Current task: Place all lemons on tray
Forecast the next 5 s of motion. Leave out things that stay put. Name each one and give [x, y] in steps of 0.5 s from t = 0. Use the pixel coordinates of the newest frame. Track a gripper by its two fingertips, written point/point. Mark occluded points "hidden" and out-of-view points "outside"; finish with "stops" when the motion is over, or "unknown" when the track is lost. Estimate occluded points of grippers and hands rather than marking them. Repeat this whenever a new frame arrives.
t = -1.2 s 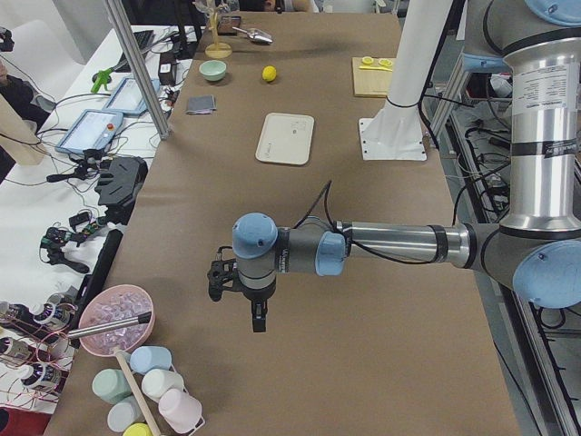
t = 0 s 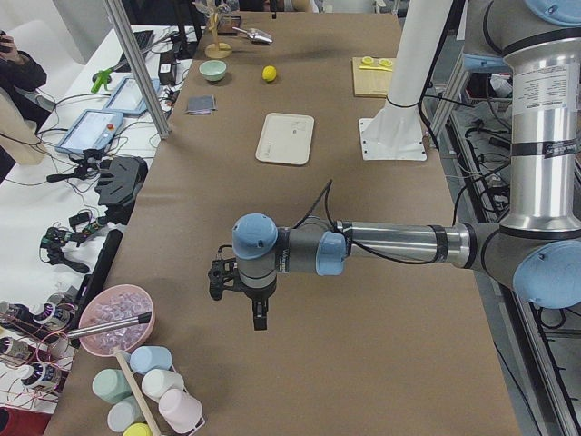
yellow lemon: [269, 74] [269, 74] [269, 74] [269, 74] [269, 74] [269, 74] [269, 74] [269, 74] [268, 73] [264, 72] [256, 76]
green lemon: hidden hidden hidden hidden hidden [268, 233] [268, 233] [268, 233] [269, 233] [268, 232] [261, 211]
left gripper: [261, 330]/[261, 325] [261, 329]/[261, 324] [262, 325]/[262, 320] [265, 295]/[265, 289] [268, 265]/[268, 258] [271, 238]/[271, 231] [272, 241]/[272, 230] [271, 244]/[273, 230] [266, 244]/[269, 231] [261, 240]/[267, 230] [255, 220]/[260, 210]
right gripper: [273, 18]/[275, 18] [270, 35]/[272, 35] [267, 51]/[270, 51] [267, 59]/[270, 58] [267, 68]/[270, 66] [267, 75]/[271, 73] [266, 75]/[272, 75] [266, 75]/[273, 77] [265, 75]/[274, 78] [260, 72]/[268, 76] [252, 76]/[261, 80]

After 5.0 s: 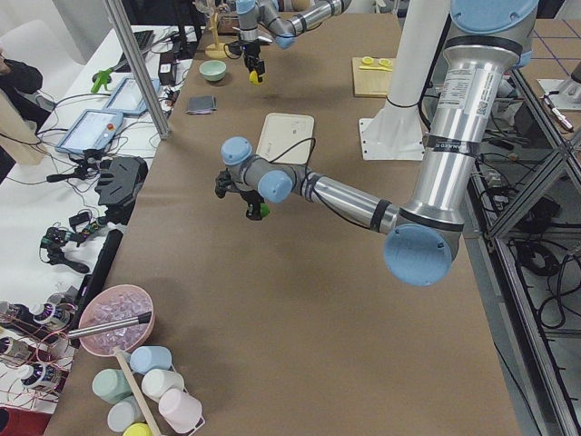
yellow lemon: [256, 76] [267, 90] [279, 104] [287, 114] hidden hidden [285, 118] stops
green lemon: [261, 210] [268, 185] [275, 160] [280, 143] stops
left gripper: [255, 219]/[260, 209] [262, 194]/[267, 184] [269, 168]/[274, 159] [274, 150]/[279, 141] [275, 150]/[280, 139] [270, 151]/[275, 140] [255, 155]/[260, 143] [247, 198]/[252, 189] [241, 255]/[245, 248] [248, 293]/[251, 288] [264, 319]/[265, 313]
right gripper: [251, 76]/[261, 80] [262, 90]/[273, 93] [274, 104]/[285, 107] [279, 111]/[292, 114] [270, 102]/[284, 104] [263, 91]/[276, 92] [257, 75]/[270, 77] [262, 59]/[273, 62] [271, 44]/[280, 47] outside outside

